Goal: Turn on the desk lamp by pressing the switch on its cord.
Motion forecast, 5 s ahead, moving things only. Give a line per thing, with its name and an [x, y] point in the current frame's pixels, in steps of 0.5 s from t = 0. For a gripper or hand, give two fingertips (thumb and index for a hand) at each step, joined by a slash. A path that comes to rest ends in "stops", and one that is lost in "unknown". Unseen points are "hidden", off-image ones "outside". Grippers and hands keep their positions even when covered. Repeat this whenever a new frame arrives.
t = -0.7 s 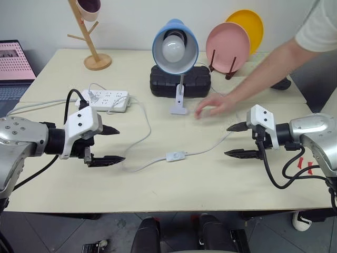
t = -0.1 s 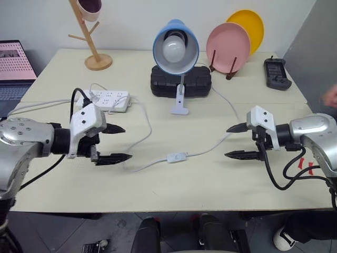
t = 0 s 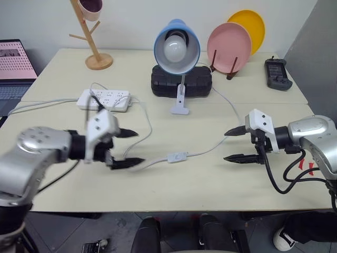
white inline cord switch: [176, 157] [176, 157] [176, 157] [176, 151] [176, 143] [181, 138] [184, 136] [186, 134] [187, 134] [186, 133] [184, 132]
left gripper: [138, 135]/[145, 160] [155, 142]/[161, 166] [167, 149]/[173, 171] [167, 146]/[173, 160] [169, 142]/[175, 149] [173, 138]/[180, 145] [177, 134]/[184, 143] [180, 132]/[187, 141] [181, 132]/[188, 141] [179, 131]/[186, 141] [177, 130]/[184, 140]
right gripper: [224, 134]/[223, 158] [223, 140]/[223, 165] [224, 145]/[223, 170] [223, 146]/[222, 171] [218, 147]/[216, 169] [201, 141]/[201, 155] [186, 132]/[191, 144] [179, 128]/[186, 137] [182, 130]/[186, 136] [182, 128]/[187, 135] [181, 125]/[187, 134]
human hand: outside outside outside outside [320, 118]/[316, 116] [323, 121]/[319, 118] [327, 124]/[323, 122] [329, 125]/[325, 124] [328, 126]/[324, 124] [327, 126]/[323, 124] outside

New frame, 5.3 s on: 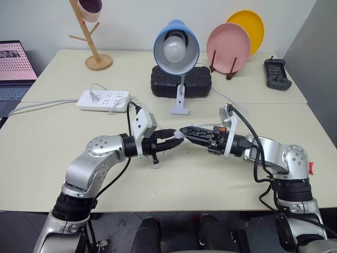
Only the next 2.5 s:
white inline cord switch: [184, 131] [184, 129] [184, 129] [184, 133] [185, 139] [187, 142]
left gripper: [177, 130]/[184, 140] [176, 129]/[183, 138] [176, 130]/[183, 139] [177, 133]/[182, 142] [177, 136]/[180, 146] [177, 136]/[181, 149]
right gripper: [180, 129]/[184, 135] [180, 131]/[183, 134] [179, 132]/[182, 135] [186, 130]/[187, 135] [206, 127]/[199, 135] [214, 124]/[204, 134]

